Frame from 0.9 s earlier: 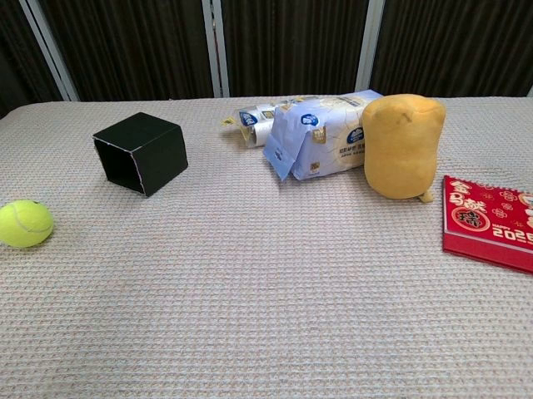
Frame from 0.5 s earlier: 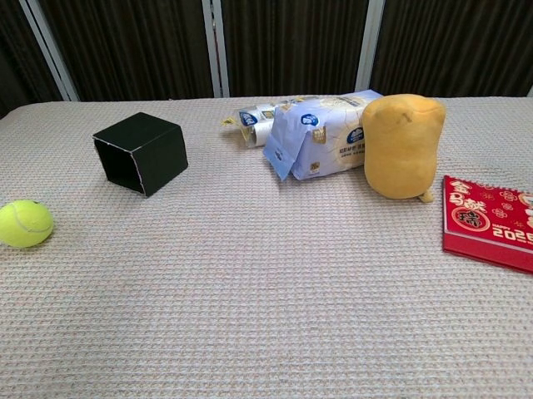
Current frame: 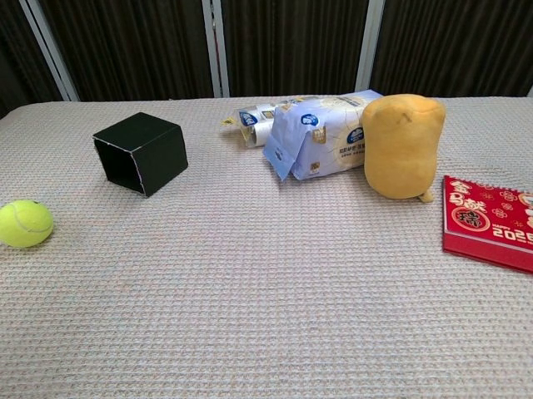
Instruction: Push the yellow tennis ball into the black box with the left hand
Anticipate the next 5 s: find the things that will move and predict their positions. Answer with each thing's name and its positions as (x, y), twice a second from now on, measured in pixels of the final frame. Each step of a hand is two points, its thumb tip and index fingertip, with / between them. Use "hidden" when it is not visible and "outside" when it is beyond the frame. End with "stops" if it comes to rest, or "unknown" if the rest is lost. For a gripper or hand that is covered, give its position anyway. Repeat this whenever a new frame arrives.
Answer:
yellow tennis ball: (25, 224) (25, 224) (25, 224) (37, 216) (51, 206) (67, 195) (83, 185) (94, 178) (101, 176) hidden hidden
black box: (141, 153) (141, 153) (141, 153) (141, 153) (141, 153) (141, 153) (141, 153) (141, 152) (142, 151) (150, 149) (152, 149)
left robot hand: outside outside outside outside (6, 237)/(7, 244) (23, 223)/(25, 231) (44, 210)/(45, 217) (64, 198)/(65, 205) (80, 190)/(79, 202) (91, 185)/(99, 196) (91, 183)/(118, 178)

